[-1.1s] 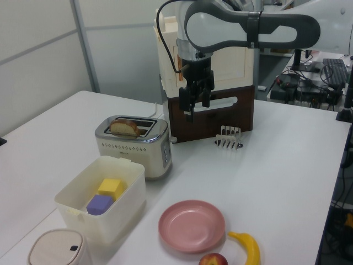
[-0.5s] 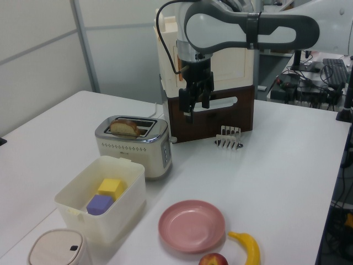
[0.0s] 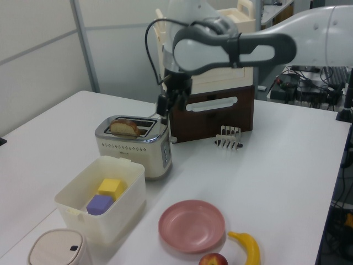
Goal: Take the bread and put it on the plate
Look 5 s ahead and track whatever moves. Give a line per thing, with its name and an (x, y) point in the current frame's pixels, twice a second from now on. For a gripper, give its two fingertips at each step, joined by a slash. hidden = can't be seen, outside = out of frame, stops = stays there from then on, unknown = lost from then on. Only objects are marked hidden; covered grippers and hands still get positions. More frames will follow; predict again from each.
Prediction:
slice of bread: (126, 138) (126, 138) (126, 137) (127, 134) (120, 114) (116, 88) (124, 89) (149, 120) (178, 157) (192, 187) (192, 211)
gripper: (182, 110)/(167, 123) (158, 119)/(143, 133) (147, 118)/(134, 131) (137, 127)/(135, 130) (131, 109)/(129, 111) (124, 79)/(123, 80) (132, 78)/(130, 80) (152, 107)/(151, 108) (182, 135)/(182, 136) (188, 173)/(188, 174) (191, 184)/(194, 187)

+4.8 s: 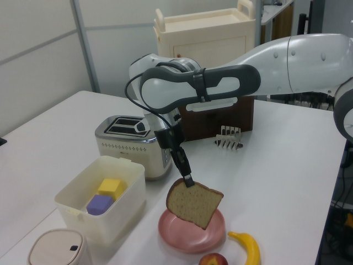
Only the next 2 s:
slice of bread: (193, 203) (190, 225) stops
gripper: (189, 184)/(190, 185) (194, 180)/(200, 189) (196, 164)/(202, 178) (189, 142)/(183, 161) (198, 120)/(181, 136)

